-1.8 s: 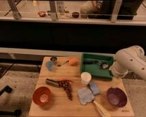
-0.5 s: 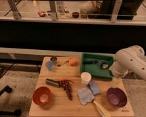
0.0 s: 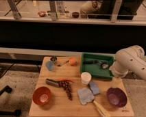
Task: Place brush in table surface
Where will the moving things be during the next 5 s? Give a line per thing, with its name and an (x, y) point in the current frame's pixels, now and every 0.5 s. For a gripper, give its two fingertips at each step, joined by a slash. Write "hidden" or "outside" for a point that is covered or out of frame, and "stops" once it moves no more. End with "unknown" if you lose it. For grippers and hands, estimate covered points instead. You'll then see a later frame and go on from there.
robot's right gripper: (114, 85)/(110, 69) (114, 85)/(110, 69) (114, 85)/(110, 69) (114, 84)/(110, 68) (113, 82)/(110, 66) (110, 79)/(107, 64) (109, 76)/(106, 61) (107, 73)/(105, 59) (106, 71)/(104, 58) (104, 69)/(102, 56) (102, 67)/(100, 55)

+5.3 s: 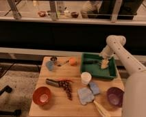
robot's right gripper: (102, 67)/(99, 55) (100, 67)/(98, 55) (99, 67)/(97, 56) (98, 67)/(97, 56) (98, 67)/(96, 57) (97, 68)/(96, 58) (97, 69)/(96, 58) (97, 68)/(96, 61) (97, 64)/(97, 63) (96, 63)/(96, 63) (96, 62)/(95, 62)

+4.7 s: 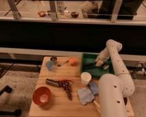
black-handled dish brush: (97, 65) (96, 64) (95, 62) (95, 62) (93, 62) (89, 62) (86, 62) (83, 61) (80, 61) (78, 63) (76, 64)
robot's right gripper: (96, 63)/(96, 62) (95, 62)/(95, 61) (94, 60)/(94, 59) (93, 59)/(93, 58) (92, 59)/(92, 59) (87, 60)/(87, 59) (85, 60)/(84, 59) (82, 59)/(81, 59) (78, 59)/(78, 59) (76, 61)/(76, 60) (73, 62)/(73, 61)

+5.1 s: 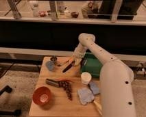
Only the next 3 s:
black-handled dish brush: (75, 64) (73, 64) (70, 65) (68, 67) stops
robot's right gripper: (73, 62)/(73, 61) (71, 62)/(71, 62) (69, 64)/(69, 63) (67, 65)/(66, 64) (67, 65)/(66, 64) (67, 65)/(67, 64) (68, 65)/(68, 65)

